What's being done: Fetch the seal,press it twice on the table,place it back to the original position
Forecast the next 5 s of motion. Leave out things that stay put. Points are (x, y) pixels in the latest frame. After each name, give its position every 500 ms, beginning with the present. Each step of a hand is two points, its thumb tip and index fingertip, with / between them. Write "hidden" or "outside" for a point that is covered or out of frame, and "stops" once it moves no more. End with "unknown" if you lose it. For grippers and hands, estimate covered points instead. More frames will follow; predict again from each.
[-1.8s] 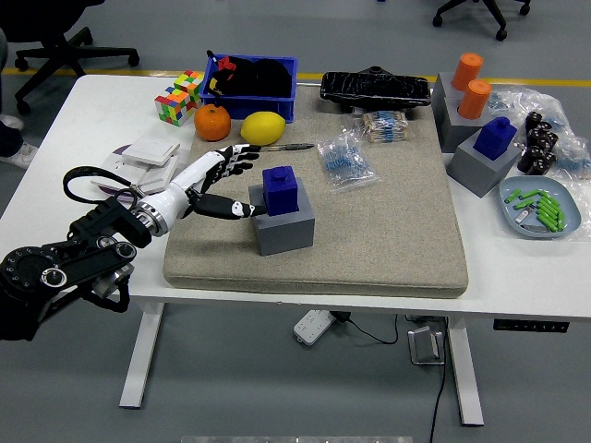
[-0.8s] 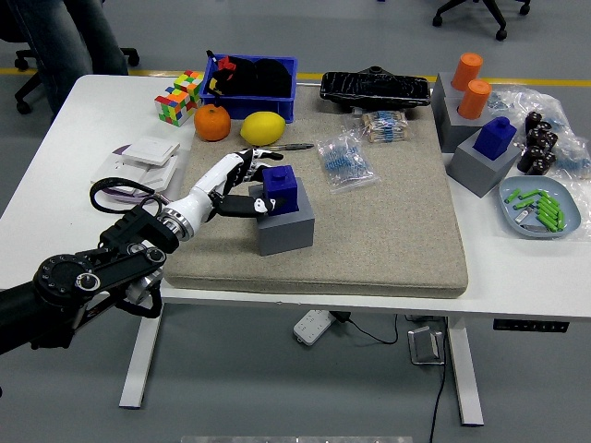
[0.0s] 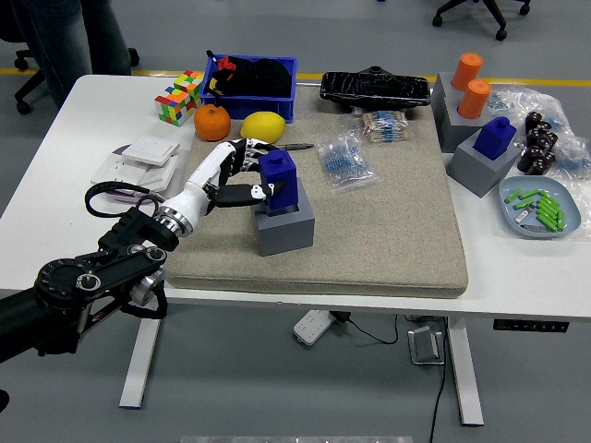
blue square seal: (278, 180) (220, 143) (194, 191) (193, 200) (192, 201) (195, 204) (198, 208) (202, 165) (246, 156) (281, 175) (283, 185)
white and black robot hand: (284, 186)/(280, 152) (226, 148)/(213, 112) (201, 194)/(187, 165) (200, 203)/(187, 174) (199, 203)/(186, 174) (202, 208)/(190, 178) (204, 213)/(192, 183) (209, 173)/(194, 139) (251, 166)/(240, 128) (285, 185)/(279, 148) (287, 194)/(282, 158)

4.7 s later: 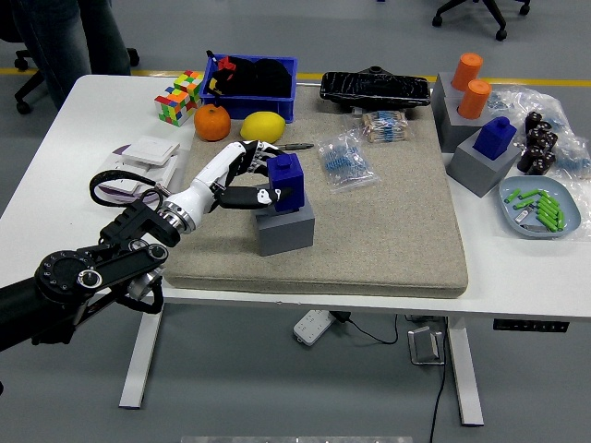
white and black robot hand: (290, 192)/(285, 155) (285, 196)/(279, 160) (284, 200)/(279, 164) (288, 205)/(284, 169) (294, 216)/(284, 158) (273, 190)/(255, 140) (195, 161)/(165, 122) (129, 172)/(91, 137) (94, 177)/(52, 144) (84, 176)/(43, 141) (81, 172)/(41, 137)

